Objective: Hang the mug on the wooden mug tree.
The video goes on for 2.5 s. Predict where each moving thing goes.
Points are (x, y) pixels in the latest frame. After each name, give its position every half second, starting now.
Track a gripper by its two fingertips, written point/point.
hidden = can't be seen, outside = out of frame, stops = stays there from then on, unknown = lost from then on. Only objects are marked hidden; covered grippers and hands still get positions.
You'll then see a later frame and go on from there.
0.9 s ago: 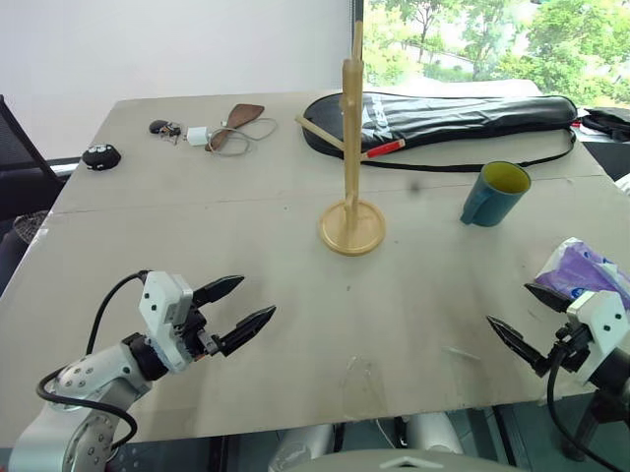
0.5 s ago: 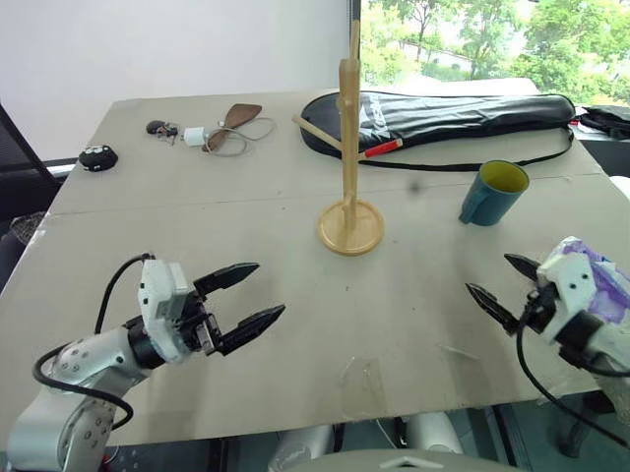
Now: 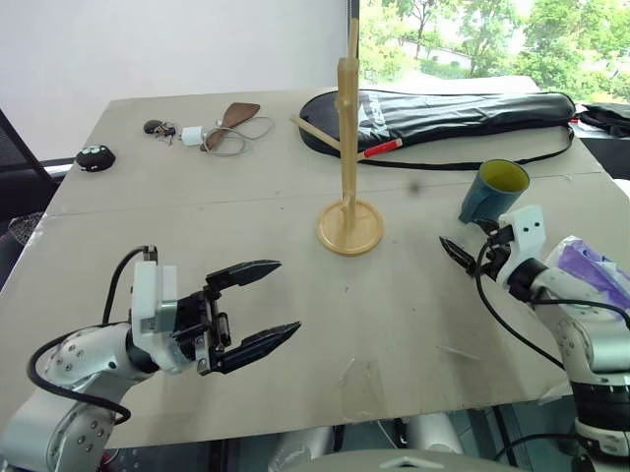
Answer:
teal mug with yellow-green interior: (494, 193) (494, 193) (492, 195) (486, 188) (445, 157) (405, 135)
left gripper: (282, 264)/(301, 323) (289, 276)/(314, 339) (287, 277)/(310, 337) (270, 270)/(296, 326) (258, 253)/(288, 307) (248, 244)/(281, 293)
right gripper: (439, 237)/(474, 220) (436, 224)/(472, 208) (444, 220)/(471, 210) (445, 214)/(467, 207) (410, 196)/(428, 187) (377, 185)/(393, 172)

